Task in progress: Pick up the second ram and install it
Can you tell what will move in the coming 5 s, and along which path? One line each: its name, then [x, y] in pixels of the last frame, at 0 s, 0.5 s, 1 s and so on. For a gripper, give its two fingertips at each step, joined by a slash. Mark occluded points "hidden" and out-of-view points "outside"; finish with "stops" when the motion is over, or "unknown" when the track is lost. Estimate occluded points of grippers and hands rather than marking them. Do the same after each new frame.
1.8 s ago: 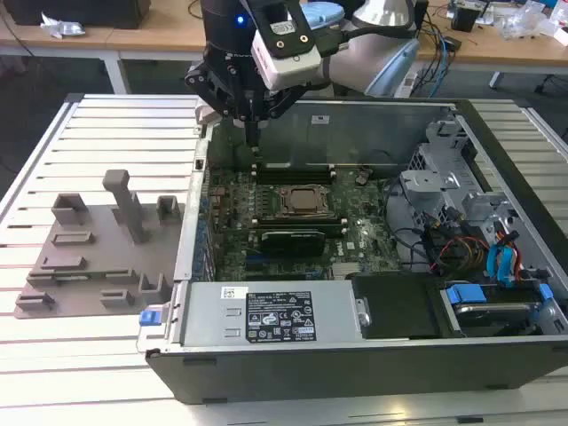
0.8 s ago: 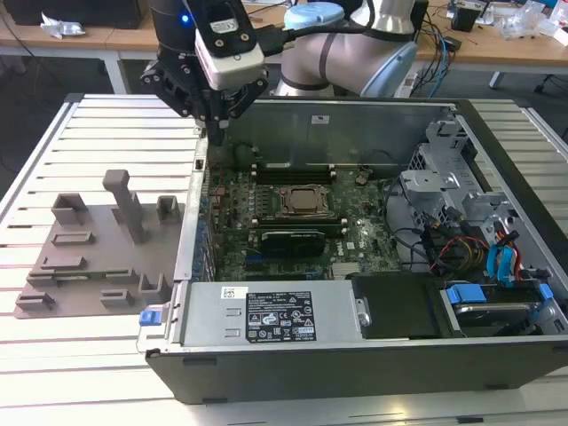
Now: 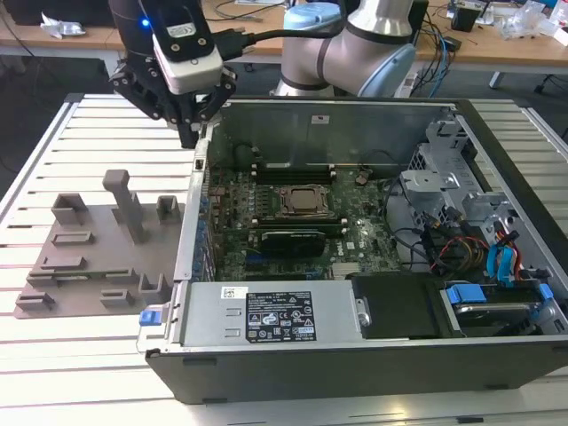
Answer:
gripper: [194, 144]/[194, 144] [177, 144]/[177, 144] [164, 144]/[164, 144] [149, 145]/[149, 145] [141, 145]/[141, 145] [130, 147]/[130, 147] [116, 156]/[116, 156] [98, 161]/[98, 161] [68, 165]/[68, 165] [53, 169]/[52, 169] [41, 176]/[41, 176]

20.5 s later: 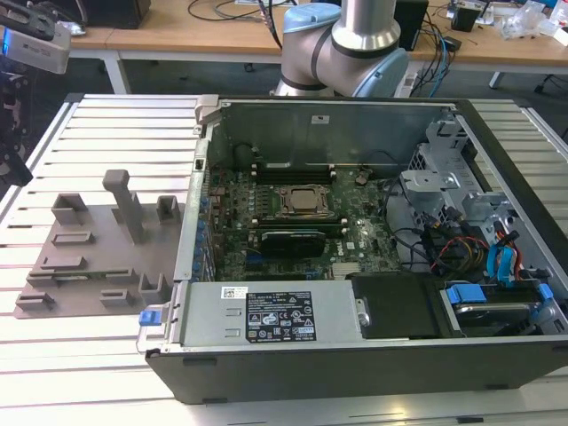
gripper: [27, 180]/[27, 180] [26, 180]/[26, 180] [26, 180]/[26, 181] [26, 181]/[26, 181] [26, 181]/[26, 181] [25, 181]/[25, 181] [31, 172]/[20, 190] [36, 179]/[25, 196] [44, 189]/[35, 206] [54, 200]/[45, 217] [63, 207]/[55, 224]

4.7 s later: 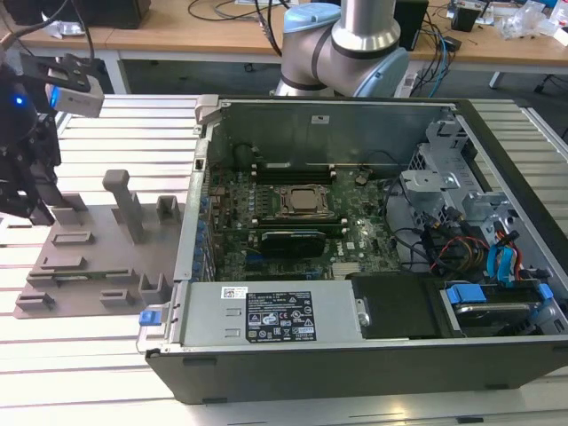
gripper: [57, 202]/[49, 219] [65, 210]/[57, 227] [72, 222]/[65, 239] [74, 227]/[69, 244] [77, 233]/[73, 250] [81, 239]/[76, 256] [83, 250]/[78, 266] [84, 258]/[79, 274] [88, 267]/[84, 283] [89, 267]/[84, 283] [87, 274]/[86, 276]

